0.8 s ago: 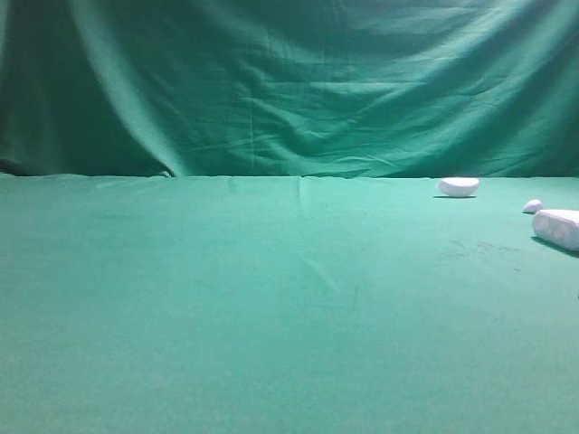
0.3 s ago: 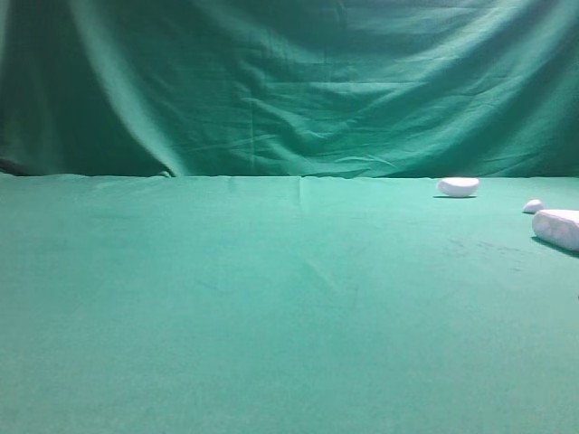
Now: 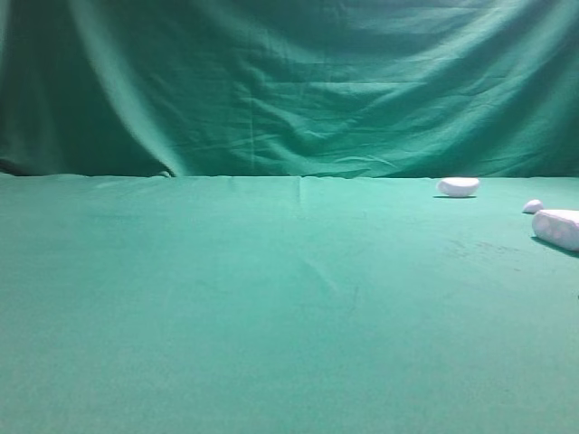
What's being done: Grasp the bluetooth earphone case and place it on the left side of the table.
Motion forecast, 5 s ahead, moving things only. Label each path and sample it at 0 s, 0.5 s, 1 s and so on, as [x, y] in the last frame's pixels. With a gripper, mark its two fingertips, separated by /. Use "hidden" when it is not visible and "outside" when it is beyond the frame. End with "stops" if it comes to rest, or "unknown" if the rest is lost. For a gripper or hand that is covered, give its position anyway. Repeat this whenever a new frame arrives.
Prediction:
white earphone case: [561, 230] [561, 230] [561, 230] [561, 230] [561, 230] [561, 230] [559, 230] [515, 148] [288, 54] [104, 120] [19, 214]
black robot gripper: outside outside outside outside outside [529, 231]/[577, 226] [540, 240]/[577, 233] [492, 158]/[542, 157] [257, 59]/[314, 68] [78, 118]/[132, 131] [0, 174]/[54, 190]

